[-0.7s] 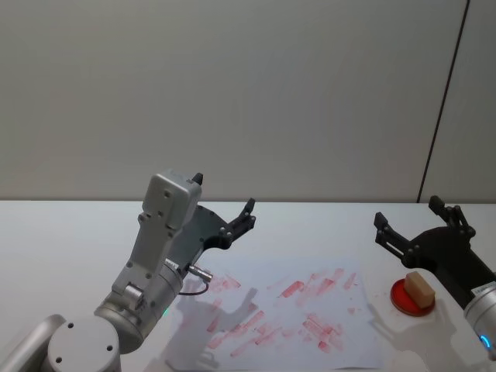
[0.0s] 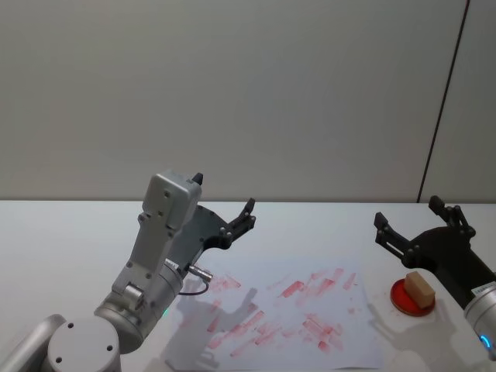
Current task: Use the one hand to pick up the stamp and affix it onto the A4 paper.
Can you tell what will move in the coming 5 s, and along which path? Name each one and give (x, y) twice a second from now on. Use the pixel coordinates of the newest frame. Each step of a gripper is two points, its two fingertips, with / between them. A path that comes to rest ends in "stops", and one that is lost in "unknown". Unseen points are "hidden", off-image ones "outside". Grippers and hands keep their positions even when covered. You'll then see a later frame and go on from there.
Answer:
wooden stamp block: (419, 290) (419, 290) (419, 290) (419, 290) (419, 290) (419, 290) (419, 290) (419, 290) (413, 278) (388, 253) (356, 254)
robot's right gripper: (381, 218)/(432, 202) (381, 218)/(432, 202) (392, 223)/(443, 207) (414, 249)/(466, 235) (411, 282)/(461, 268) (407, 292)/(455, 277) (399, 291)/(441, 277) (407, 287)/(427, 280) (409, 279)/(419, 275) (380, 243)/(391, 239) (344, 250)/(354, 246)

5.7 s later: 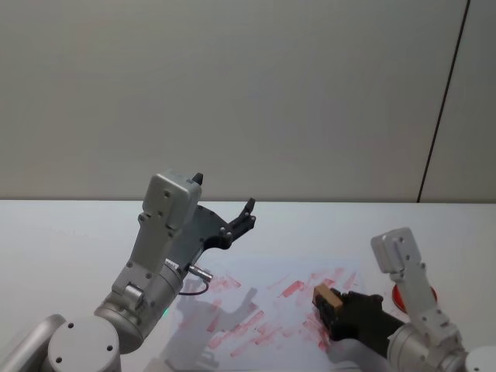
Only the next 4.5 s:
wooden stamp block: (328, 301) (330, 289) (333, 271) (374, 256) (420, 253) (428, 265) (425, 278) (420, 288) stops
robot's right gripper: (320, 301)/(329, 296) (319, 312)/(328, 306) (319, 286)/(329, 281) (369, 237)/(380, 234) (420, 253)/(432, 251) (422, 262)/(433, 260) (419, 271)/(429, 268) (405, 276)/(438, 267) (399, 279)/(444, 267) (390, 256)/(437, 242)

